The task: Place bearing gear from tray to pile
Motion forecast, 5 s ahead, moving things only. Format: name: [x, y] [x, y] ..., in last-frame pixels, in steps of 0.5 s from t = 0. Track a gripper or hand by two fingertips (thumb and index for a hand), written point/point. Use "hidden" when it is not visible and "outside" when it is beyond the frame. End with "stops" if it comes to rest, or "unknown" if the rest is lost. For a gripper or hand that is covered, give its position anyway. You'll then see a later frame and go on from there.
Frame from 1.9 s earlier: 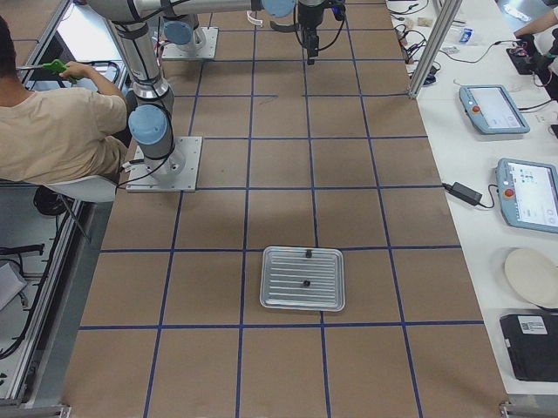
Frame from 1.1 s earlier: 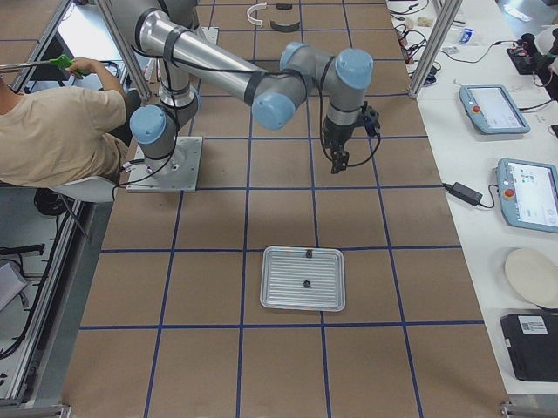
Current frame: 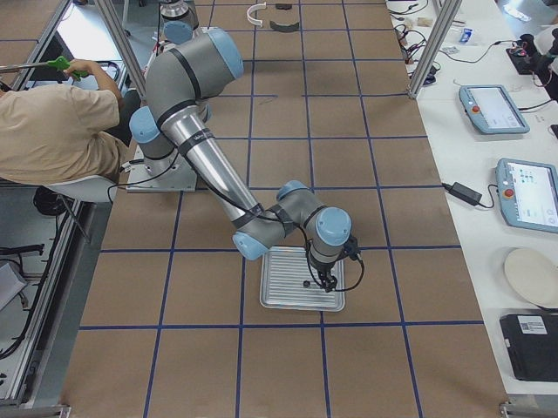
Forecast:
small black bearing gear: [306, 283] [306, 283] [306, 283] [309, 269] [323, 216] [336, 162] [326, 127] [309, 96] [297, 84] [292, 84] hidden
green-handled reacher tool: [37, 65] [34, 57] [32, 48] [30, 42] hidden hidden hidden [4, 54] [19, 38] [34, 26] [40, 27]
hand on the right: [69, 63]/[64, 71] [62, 53]/[57, 61] [55, 43]/[51, 50] [50, 36]/[46, 43] outside outside outside [0, 44]/[2, 52] [28, 30]/[26, 37] [57, 17]/[52, 25] [68, 17]/[63, 26]
robot's left gripper: outside outside outside outside outside outside outside outside outside outside/[296, 6] [298, 24]/[299, 35]
robot's right gripper: [310, 263]/[322, 288] [304, 266]/[315, 290] [301, 269]/[311, 289] [303, 275]/[306, 284] [323, 242]/[326, 248] [339, 162]/[341, 167] [324, 99]/[324, 103] [300, 78]/[299, 82] [295, 75]/[293, 84] [323, 83]/[321, 99] [333, 130]/[340, 148]

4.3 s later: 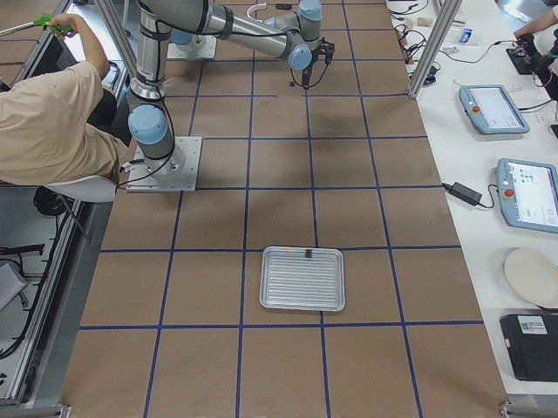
small black bearing gear: [308, 253] [308, 253] [308, 253] [308, 253] [308, 253] [308, 253] [308, 253] [309, 251] [314, 244] [318, 238] [321, 215]
green-handled reacher tool: [31, 25] [37, 26] [43, 28] [32, 30] [18, 32] [8, 35] [4, 41] [3, 44] hidden hidden hidden
hand on the right: [51, 17]/[47, 24] [63, 17]/[57, 25] [74, 17]/[68, 26] [52, 20]/[47, 28] [24, 23]/[19, 31] [4, 27]/[1, 35] [3, 33]/[1, 44] [2, 37]/[2, 50] outside outside outside
robot's left gripper: outside [298, 8]/[299, 19] [296, 38]/[297, 49] [294, 59]/[294, 71] [294, 70]/[293, 83] [293, 76]/[292, 85] [296, 78]/[296, 81] [312, 48]/[311, 51] [316, 10]/[316, 13] outside/[305, 1] [296, 6]/[295, 9]
robot's right gripper: [308, 73]/[306, 87] [332, 104]/[334, 122] [327, 160]/[339, 180] [308, 214]/[327, 232] [305, 246]/[330, 256] [303, 254]/[329, 261] [301, 253]/[325, 260] [305, 255]/[320, 260] [308, 256]/[316, 259] [309, 250]/[315, 253] [323, 213]/[329, 218]

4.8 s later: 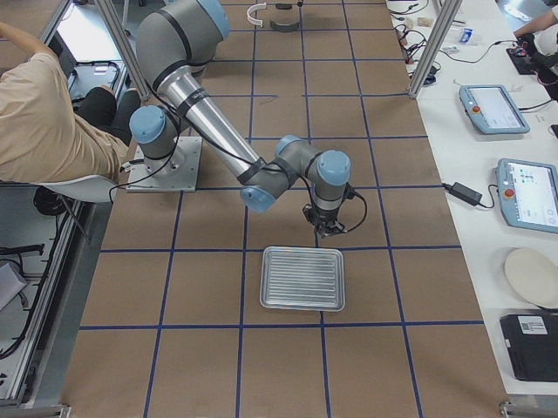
small black bearing gear: [320, 234] [322, 186] [324, 137] [319, 109] [307, 98] [295, 88] stops
robot's left gripper: [299, 2]/[299, 4] [292, 11]/[291, 13] [289, 13]/[288, 15] [288, 10]/[287, 15] [293, 0]/[291, 9] outside/[300, 1] [308, 7]/[307, 16] [304, 35]/[303, 46] [297, 60]/[295, 72] [294, 70]/[291, 82] [295, 76]/[292, 85]
robot's right gripper: [317, 233]/[323, 237] [330, 184]/[334, 189] [330, 129]/[333, 134] [307, 89]/[308, 92] [291, 81]/[292, 84] [300, 73]/[301, 84] [329, 69]/[329, 85] [324, 54]/[324, 71] [313, 51]/[312, 68] stops

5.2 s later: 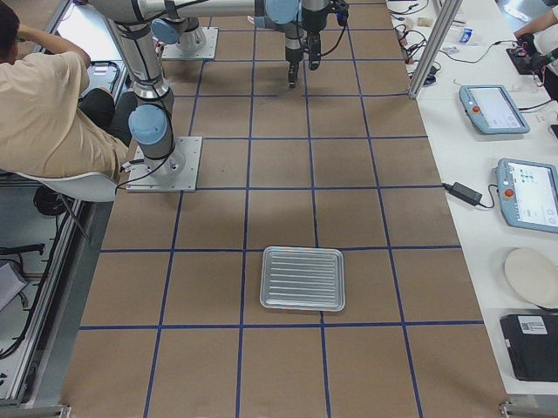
green-handled reacher tool: hidden hidden hidden hidden [19, 37] [57, 45] [85, 75] [108, 101] hidden hidden hidden
hand on the right: outside outside outside outside [24, 52]/[30, 56] [64, 78]/[73, 74] [85, 94]/[95, 90] [104, 107]/[113, 105] [105, 110]/[114, 108] stops
hand on the left: outside outside outside outside outside outside outside [80, 72]/[82, 66] [71, 79]/[75, 74] [62, 87]/[68, 83] outside
robot's left gripper: [294, 78]/[292, 86] [297, 79]/[296, 82] [316, 50]/[316, 53] [321, 9]/[321, 12] outside [293, 3]/[293, 5] [287, 8]/[287, 10] [285, 11]/[285, 13] [285, 11]/[285, 13] [285, 11]/[285, 13] [286, 5]/[286, 12]

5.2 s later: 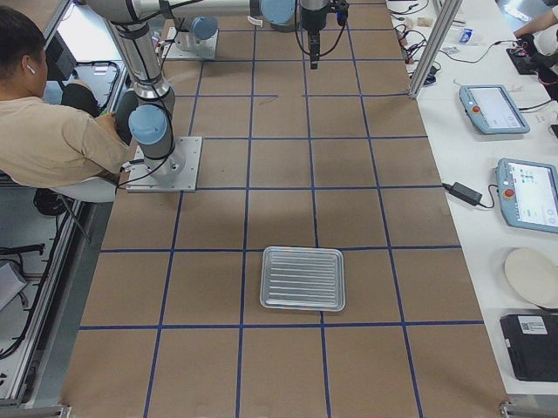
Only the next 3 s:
robot's left gripper: outside/[287, 7] outside outside outside outside stops

